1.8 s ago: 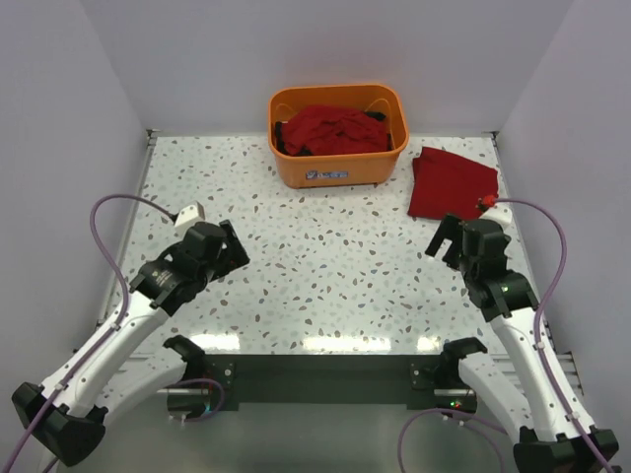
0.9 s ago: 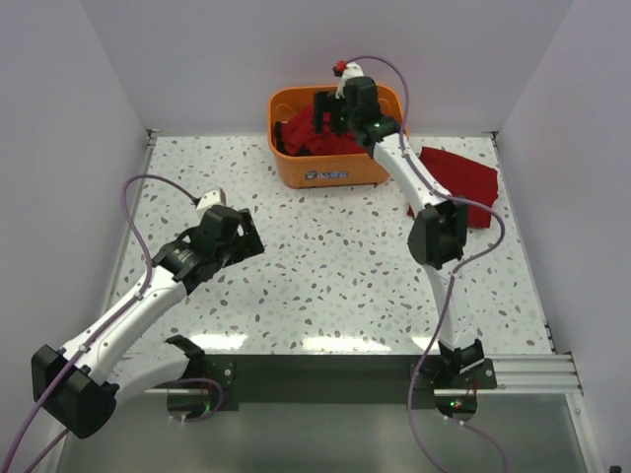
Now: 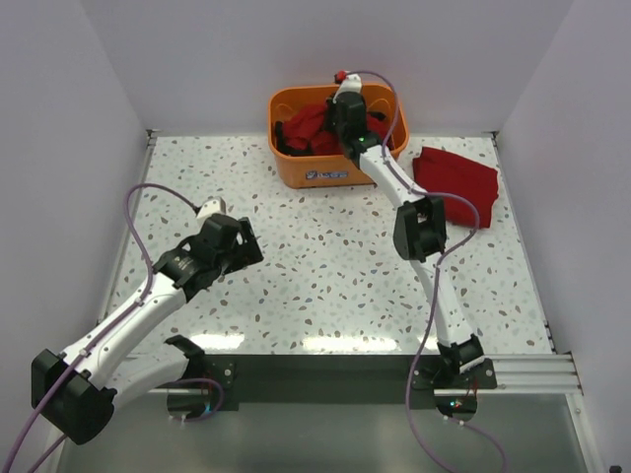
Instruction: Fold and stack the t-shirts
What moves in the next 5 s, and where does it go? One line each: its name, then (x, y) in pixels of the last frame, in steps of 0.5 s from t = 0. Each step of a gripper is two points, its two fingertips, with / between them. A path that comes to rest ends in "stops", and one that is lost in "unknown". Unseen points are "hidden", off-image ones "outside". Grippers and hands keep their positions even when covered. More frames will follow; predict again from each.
red t-shirt: (334, 129) (349, 91) (336, 163) (337, 232) (351, 271) stops
robot's left gripper: (225, 261)/(258, 250) (226, 259)/(259, 249) (221, 258)/(254, 246) (206, 269)/(239, 254) (231, 293)/(262, 281) (275, 310)/(294, 305) (278, 311)/(295, 306) (289, 308)/(292, 306) (281, 301)/(281, 301) (273, 287)/(273, 287) (262, 274)/(262, 274)
robot's right gripper: (328, 112)/(328, 112) (359, 10)/(359, 10) (361, 3)/(361, 3) (360, 125)/(360, 125) (403, 248)/(435, 258) (394, 242)/(427, 249) (396, 242)/(429, 248) (396, 242)/(429, 248) (396, 240)/(430, 246) (384, 226)/(415, 228) (381, 236)/(401, 234)

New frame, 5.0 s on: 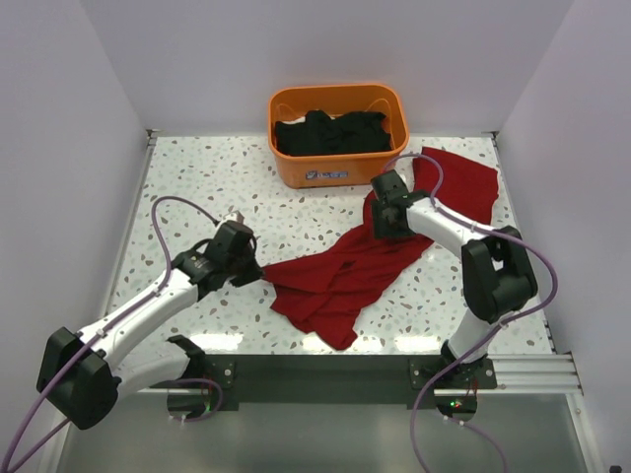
red t-shirt: (349, 270) (341, 267) (298, 266) (269, 268) (269, 269) (271, 272) (287, 270) (312, 202) (361, 212) (345, 251) (325, 287)
robot's left gripper: (262, 273)/(262, 273) (258, 259)/(258, 259) (223, 189)/(223, 189) (228, 278)/(228, 278) (227, 282)/(227, 282) (222, 282)/(222, 282) (215, 274)/(215, 274) (166, 173)/(166, 173) (49, 154)/(49, 154) (163, 156)/(163, 156) (210, 229)/(210, 229)
robot's right gripper: (383, 236)/(402, 234) (407, 230)/(407, 230) (465, 154)/(465, 154) (313, 225)/(343, 216) (286, 239)/(310, 226) (326, 235)/(328, 234) (380, 230)/(381, 230) (464, 154)/(465, 154) (622, 147)/(623, 148) (485, 158)/(486, 158) (417, 213)/(444, 213)

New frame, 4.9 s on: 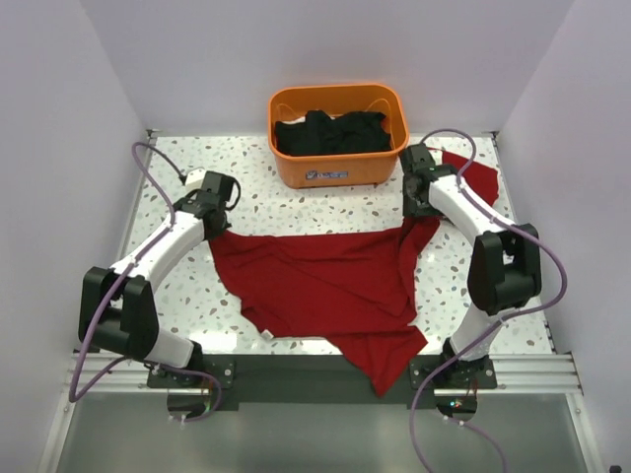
red t-shirt: (325, 287) (325, 287) (325, 287) (325, 287) (325, 286) (325, 286) (321, 255) (347, 204) (328, 227) (299, 266) (309, 276)
robot's left gripper: (210, 230)/(210, 230) (215, 247)/(215, 247) (215, 250)/(215, 250) (214, 250)/(214, 250) (211, 249)/(211, 249) (210, 246)/(210, 246) (196, 181)/(196, 181) (69, 82)/(69, 82) (3, 121)/(3, 121) (148, 73)/(148, 73) (223, 176)/(223, 176)
robot's right gripper: (418, 215)/(442, 214) (379, 266)/(414, 262) (384, 318)/(399, 314) (394, 315)/(397, 315) (395, 293)/(395, 293) (392, 274)/(392, 274) (429, 181)/(429, 181) (588, 118)/(588, 118) (619, 157)/(619, 157) (490, 140)/(490, 140) (415, 183)/(415, 183)

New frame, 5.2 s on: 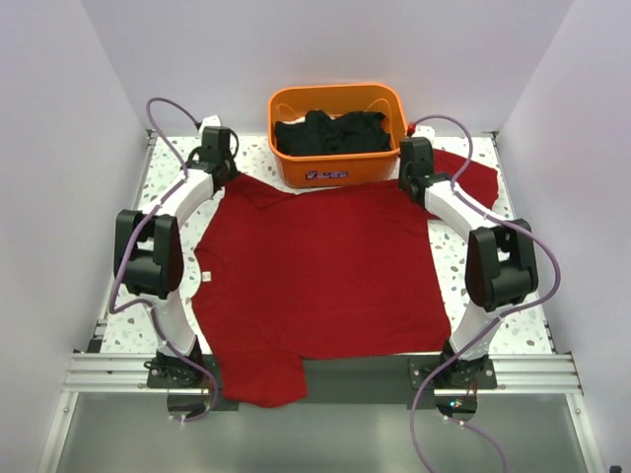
red t-shirt: (315, 279) (315, 281) (316, 292) (317, 297) (315, 299) (315, 300) (312, 294) (299, 272) (293, 260) stops
robot's left gripper: (227, 172)/(227, 172) (223, 199)/(223, 199) (217, 248)/(217, 248) (212, 270)/(212, 270) (201, 303)/(221, 288) (206, 269)/(234, 248) (226, 261)/(253, 245) (212, 233)/(238, 217) (211, 213)/(237, 199) (196, 236)/(225, 218) (223, 322)/(255, 310)
robot's right gripper: (412, 179)/(412, 179) (416, 181)/(416, 181) (428, 201)/(428, 201) (436, 214)/(436, 214) (428, 253)/(450, 258) (397, 237)/(429, 243) (371, 242)/(400, 245) (358, 223)/(387, 226) (356, 211)/(385, 213) (366, 220)/(397, 221) (374, 242)/(405, 244)

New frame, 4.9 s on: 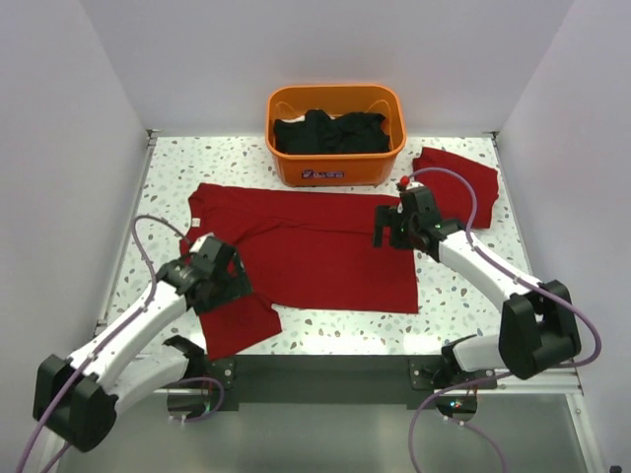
red t-shirt: (293, 258) (293, 258) (293, 258) (293, 258) (293, 257) (293, 256) (293, 253) (294, 246) (296, 237) (297, 231) (298, 229)
robot's left gripper: (215, 306)/(248, 292) (228, 349)/(262, 344) (235, 342)/(252, 340) (243, 334)/(243, 334) (242, 331)/(242, 331) (237, 320)/(237, 320) (239, 301)/(239, 301) (235, 273)/(235, 273) (230, 244)/(230, 244) (231, 218)/(231, 218) (211, 197)/(242, 202)
robot's right gripper: (373, 240)/(404, 241) (376, 247)/(407, 249) (382, 253)/(414, 256) (393, 267)/(426, 272) (389, 307)/(419, 313) (396, 305)/(404, 307) (402, 301)/(402, 301) (402, 283)/(402, 283) (404, 259)/(404, 259) (403, 239)/(403, 239) (385, 224)/(416, 230)

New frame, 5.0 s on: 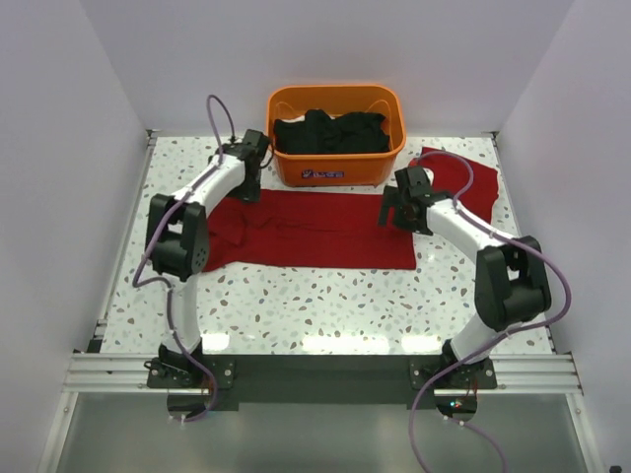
red t-shirt: (298, 229) (298, 229) (298, 229) (298, 229) (298, 229) (298, 229) (298, 229) (293, 245) (289, 250) stops
robot's left gripper: (211, 197)/(242, 202) (226, 234)/(259, 232) (234, 246)/(251, 244) (231, 236)/(231, 236) (206, 202)/(222, 199) (203, 210)/(235, 198) (222, 243)/(251, 231) (211, 214)/(240, 206) (198, 204)/(228, 198) (277, 235)/(312, 240) (341, 328)/(364, 350)
robot's right gripper: (385, 224)/(416, 230) (363, 248)/(394, 249) (365, 251)/(395, 252) (367, 250)/(397, 252) (368, 250)/(399, 252) (370, 243)/(401, 245) (362, 240)/(391, 242) (333, 306)/(361, 302) (327, 317)/(358, 310) (380, 277)/(414, 282) (381, 285)/(410, 291)

